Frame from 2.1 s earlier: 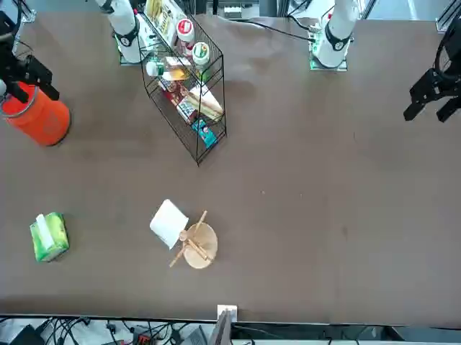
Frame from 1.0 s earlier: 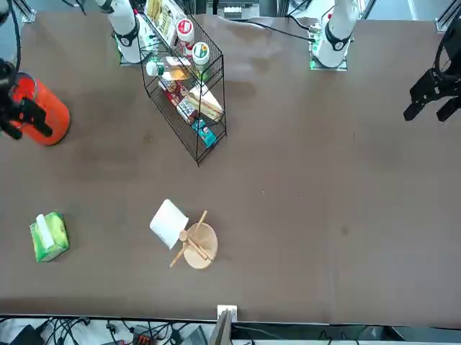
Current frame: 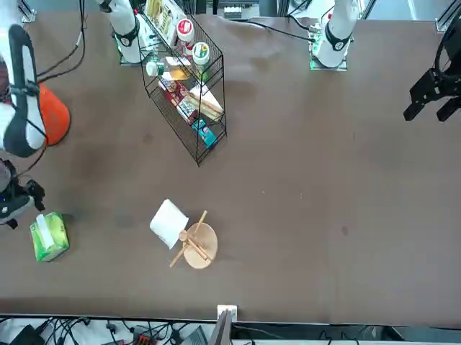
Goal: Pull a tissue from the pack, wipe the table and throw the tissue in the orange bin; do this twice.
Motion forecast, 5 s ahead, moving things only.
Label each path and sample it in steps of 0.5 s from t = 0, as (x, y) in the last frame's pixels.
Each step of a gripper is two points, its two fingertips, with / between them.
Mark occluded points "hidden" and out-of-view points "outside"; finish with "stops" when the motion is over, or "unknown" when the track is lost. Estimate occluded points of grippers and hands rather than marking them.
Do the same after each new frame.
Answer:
white tissue: (45, 231) (45, 231) (45, 231) (45, 232) (42, 231) (38, 222) (55, 195) (90, 158) (114, 135) (133, 130) (141, 131)
left gripper: (42, 209)/(15, 226) (49, 216)/(26, 233) (53, 219)/(34, 234) (48, 227)/(40, 234) (40, 228)/(33, 233) (37, 215)/(32, 218) (58, 181)/(55, 184) (93, 147)/(91, 150) (115, 130)/(114, 133) (135, 126)/(134, 128) (143, 128)/(142, 130)

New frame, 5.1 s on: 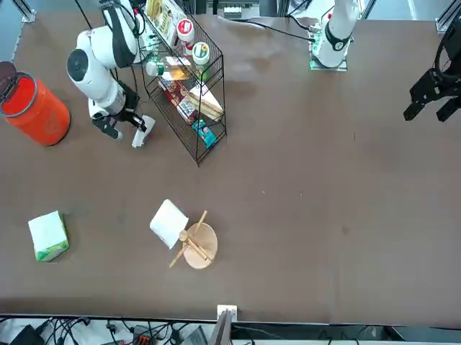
white tissue: (143, 132) (144, 132) (146, 134) (149, 137) (151, 139) (150, 137) (148, 133) (148, 132) (148, 133) stops
left gripper: (145, 129)/(144, 131) (149, 131)/(147, 133) (152, 134)/(150, 136) (157, 138)/(155, 140) (160, 139)/(157, 141) (156, 136)/(154, 138) (151, 130)/(149, 132) (149, 129)/(147, 132) (151, 132)/(149, 135) (153, 135)/(151, 138) (156, 139)/(154, 141)

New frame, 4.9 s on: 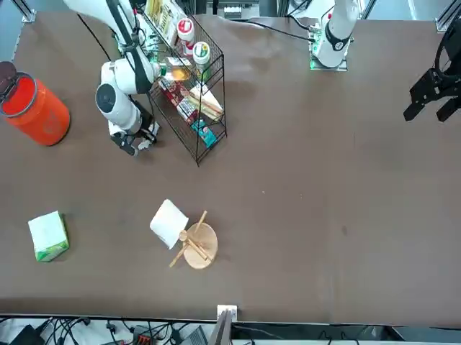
white tissue: (148, 137) (149, 138) (148, 137) (147, 137) (133, 132) (107, 124) (75, 103) (30, 79) (12, 76) (12, 89) (10, 101)
left gripper: (156, 139)/(153, 142) (156, 139)/(154, 141) (152, 139)/(150, 141) (148, 139)/(146, 141) (133, 133)/(130, 137) (105, 123)/(103, 127) (70, 99)/(68, 103) (26, 73)/(24, 77) (3, 66)/(1, 70) (6, 81)/(4, 84) (7, 93)/(5, 97)

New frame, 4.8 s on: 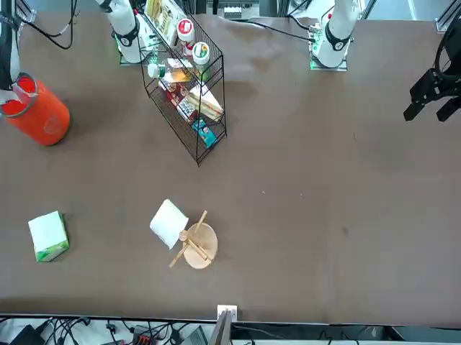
white tissue: (12, 96) (7, 106) (6, 107) (12, 106) (14, 103) (14, 104) (14, 105) hidden hidden hidden hidden
left gripper: (7, 88)/(5, 91) (7, 99)/(4, 102) (7, 100)/(4, 103) (14, 94)/(1, 107) (20, 89)/(1, 103) (22, 89)/(1, 104) (22, 89)/(1, 105) outside outside outside (16, 161)/(14, 168)

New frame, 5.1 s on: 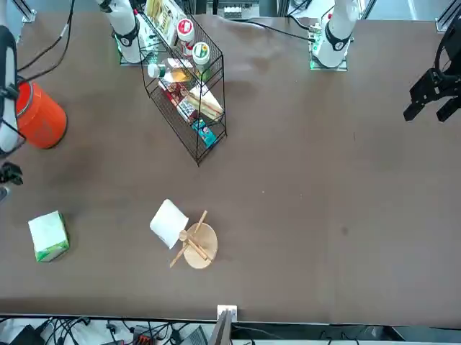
white tissue: (47, 231) (47, 231) (47, 231) (47, 231) (47, 231) (47, 231) (46, 231) (35, 228) (33, 197) (67, 163) (101, 143)
left gripper: (22, 174)/(20, 183) (35, 207)/(34, 218) (43, 226)/(34, 236) (46, 238)/(24, 245) (45, 240)/(25, 245) (47, 240)/(33, 245) (45, 239)/(39, 243) (33, 234)/(31, 238) (37, 205)/(35, 209) (71, 172)/(70, 175) (104, 151)/(103, 154)

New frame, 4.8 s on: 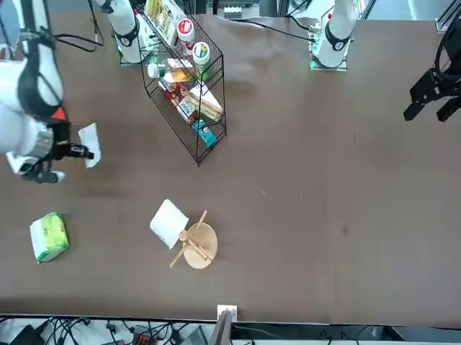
white tissue: (89, 145) (113, 140) (137, 135) (148, 133) (145, 133) (142, 133) (143, 136) (150, 140) (152, 142) (145, 141) (125, 135)
left gripper: (94, 155)/(92, 158) (115, 147)/(114, 150) (136, 139)/(135, 143) (149, 136)/(147, 139) (147, 138)/(145, 141) (144, 139)/(142, 142) (148, 141)/(146, 144) (155, 146)/(153, 148) (156, 148)/(153, 150) (149, 148)/(147, 151) (129, 144)/(127, 148)

